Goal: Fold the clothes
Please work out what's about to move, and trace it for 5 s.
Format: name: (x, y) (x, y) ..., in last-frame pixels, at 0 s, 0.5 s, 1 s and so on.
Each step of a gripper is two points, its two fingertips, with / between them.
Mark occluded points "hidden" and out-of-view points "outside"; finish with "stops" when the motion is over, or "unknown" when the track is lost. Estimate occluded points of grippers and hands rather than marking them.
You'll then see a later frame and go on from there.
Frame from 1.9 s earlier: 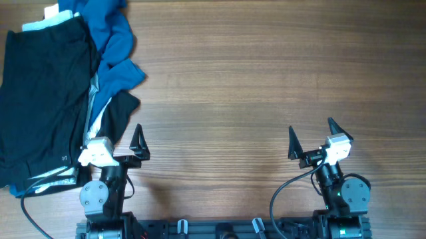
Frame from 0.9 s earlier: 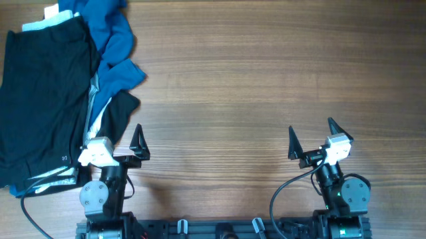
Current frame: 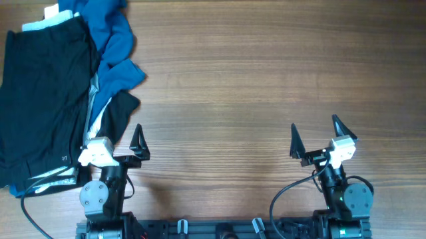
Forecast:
black shorts: (45, 101) (45, 101) (45, 101) (45, 101) (45, 101) (45, 100) (57, 96) (62, 95) (64, 92) (107, 88) (174, 85)
robot's left gripper: (105, 128)/(138, 125) (108, 124)/(141, 124) (99, 102)/(133, 95) (92, 84)/(125, 75) (59, 101)/(86, 91) (73, 108)/(74, 108) (68, 85)/(69, 85) (72, 90)/(81, 87) (91, 99)/(91, 99) (116, 64)/(117, 64) (238, 64)/(238, 64)
robot's right gripper: (295, 124)/(333, 115) (290, 122)/(327, 108) (278, 84)/(310, 68) (270, 65)/(299, 57) (268, 68)/(294, 63) (271, 69)/(291, 66) (271, 71)/(291, 68) (271, 73)/(291, 71) (271, 73)/(291, 71) (279, 67)/(296, 67) (352, 56)/(373, 62)

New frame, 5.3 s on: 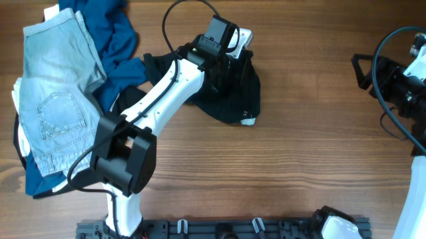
black shorts: (214, 83) (249, 90) (242, 106) (229, 66) (227, 65) (226, 64) (225, 62) (224, 67) (225, 77) (226, 88) (245, 72)
robot's left gripper: (248, 70)/(248, 70) (290, 80)/(290, 80) (255, 69)/(255, 69) (225, 58)/(254, 62) (166, 67)/(197, 64) (124, 63)/(154, 53) (124, 63)/(154, 53) (124, 62)/(154, 52) (124, 62)/(154, 52) (123, 70)/(154, 60) (165, 94)/(193, 100)
robot's right gripper: (355, 57)/(376, 64) (371, 62)/(394, 74) (369, 62)/(390, 74) (343, 64)/(363, 74) (264, 87)/(285, 86) (211, 94)/(229, 86) (207, 89)/(224, 81) (222, 80)/(224, 80) (240, 74)/(240, 74) (261, 45)/(261, 45) (275, 10)/(275, 10)

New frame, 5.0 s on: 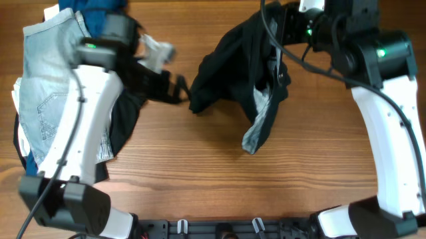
black shorts: (245, 72) (248, 74) (247, 73) (249, 67) (234, 65) (237, 86) (254, 110) (241, 93) (228, 77) (223, 70) (231, 73)
robot's left gripper: (165, 94)/(193, 100) (243, 114)/(265, 132) (256, 128)/(283, 140) (265, 134)/(265, 135) (182, 60)/(182, 60) (147, 58)/(147, 58) (155, 65)/(155, 65) (186, 25)/(187, 25) (153, 15)/(183, 10) (144, 59)/(177, 54) (143, 66)/(176, 61)
robot's right gripper: (275, 10)/(275, 10) outside outside outside (332, 11)/(332, 11) (374, 44)/(375, 44) (387, 80)/(387, 80) (336, 23)/(336, 23) (286, 4)/(313, 9) (270, 70)/(292, 76) (271, 98)/(293, 105)

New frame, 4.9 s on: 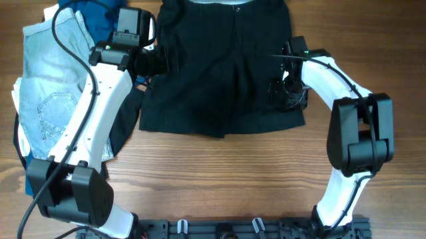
black shorts: (224, 70) (250, 80) (257, 86) (263, 91) (266, 94) (262, 94) (259, 94) (259, 91) (263, 86) (264, 85) (256, 92)
robot's left gripper: (143, 66)/(176, 61) (145, 69)/(177, 64) (164, 50)/(195, 48) (193, 44)/(216, 46) (161, 88)/(171, 87) (136, 90)/(165, 83) (130, 59)/(162, 51) (138, 68)/(170, 61) (163, 84)/(192, 81) (175, 109)/(175, 109) (169, 130)/(170, 130)
robot's right gripper: (270, 99)/(292, 105) (316, 86)/(334, 100) (346, 46)/(369, 63) (314, 49)/(338, 61) (290, 64)/(310, 71) (278, 96)/(297, 103) (296, 71)/(313, 79) (303, 36)/(320, 43) (303, 51)/(328, 66) (330, 58)/(359, 77) (329, 69)/(358, 86)

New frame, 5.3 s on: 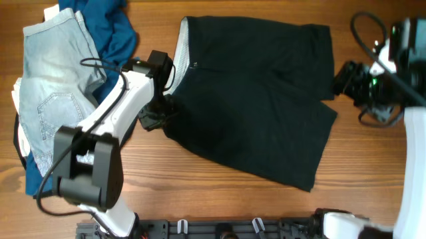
black shorts: (252, 97) (249, 100) (249, 100) (249, 99) (248, 99) (238, 92) (233, 96) (228, 100) (230, 93) (235, 102) (239, 106)
robot's left gripper: (164, 128)/(164, 128) (160, 124)/(160, 124) (162, 118)/(162, 118) (162, 118)/(162, 118) (159, 119)/(159, 119) (143, 116)/(143, 116) (152, 114)/(152, 114) (153, 113)/(153, 113) (151, 114)/(152, 114) (144, 141)/(144, 141) (146, 128)/(146, 128)
robot's right gripper: (330, 88)/(358, 105) (298, 157)/(322, 172) (273, 167)/(293, 178) (270, 178)/(287, 192) (283, 185)/(283, 185) (324, 130)/(324, 130) (296, 134)/(321, 148) (279, 135)/(295, 146) (293, 141)/(293, 141) (335, 135)/(335, 136) (332, 107)/(333, 107)

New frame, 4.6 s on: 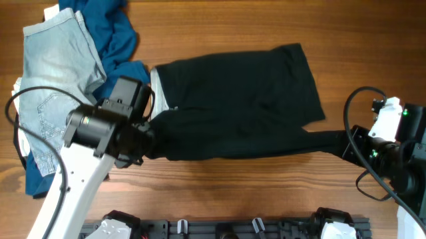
black shorts: (237, 107) (240, 106) (235, 100) (232, 96) (230, 94) (236, 94) (244, 94) (246, 95) (224, 99) (203, 100) (206, 101)
robot's left gripper: (144, 146)/(144, 146) (151, 119)/(151, 119) (155, 73)/(155, 73) (142, 61)/(166, 43) (136, 84)/(166, 77) (151, 79)/(180, 78) (158, 84)/(185, 83) (180, 86)/(180, 86) (156, 86)/(156, 86) (144, 86)/(144, 86) (158, 84)/(159, 84)
robot's right gripper: (340, 136)/(340, 136) (328, 96)/(328, 96) (303, 63)/(304, 63) (290, 52)/(316, 59) (260, 80)/(286, 83) (274, 91)/(299, 99) (279, 93)/(305, 99) (279, 93)/(304, 100) (282, 79)/(287, 80) (266, 90)/(266, 90) (266, 95)/(266, 95)

